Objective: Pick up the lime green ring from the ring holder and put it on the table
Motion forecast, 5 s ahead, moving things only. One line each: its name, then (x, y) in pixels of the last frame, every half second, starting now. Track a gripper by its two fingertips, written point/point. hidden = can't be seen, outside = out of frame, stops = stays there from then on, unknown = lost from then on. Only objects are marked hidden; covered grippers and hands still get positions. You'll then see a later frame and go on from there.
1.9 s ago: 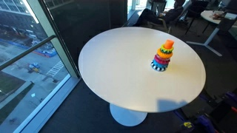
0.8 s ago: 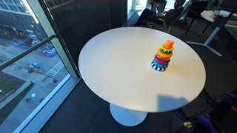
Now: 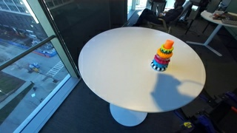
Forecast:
gripper: (211, 13)/(194, 19) (197, 20)/(181, 24) (192, 22)/(177, 26) (192, 31)/(176, 35) (191, 40)/(175, 44) (185, 46)/(169, 49) (178, 48)/(163, 50) (174, 47)/(160, 49) (174, 48)/(160, 49) (175, 48)/(160, 49) (172, 49)/(161, 50)

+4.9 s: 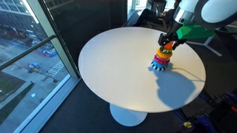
lime green ring: (167, 49) (167, 46) (170, 37) (171, 37) (169, 47) (166, 57) (160, 64) (157, 68) (157, 70) (154, 74) (153, 77)
gripper: (172, 49)/(161, 50) (173, 47)/(162, 47) (174, 39)/(163, 39) (176, 39)/(164, 39) (176, 47)/(164, 49) (171, 58)/(160, 60) (162, 66)/(151, 68) (162, 68)/(151, 70) (161, 69)/(151, 71) (159, 75)/(149, 77) (158, 77)/(148, 80)

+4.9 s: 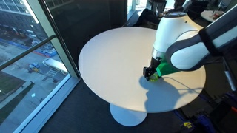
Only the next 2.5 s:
gripper: (158, 77)/(148, 80) (160, 76)/(147, 79) (164, 72)/(150, 76) (177, 59)/(162, 64) (193, 45)/(177, 52) (208, 30)/(190, 36)

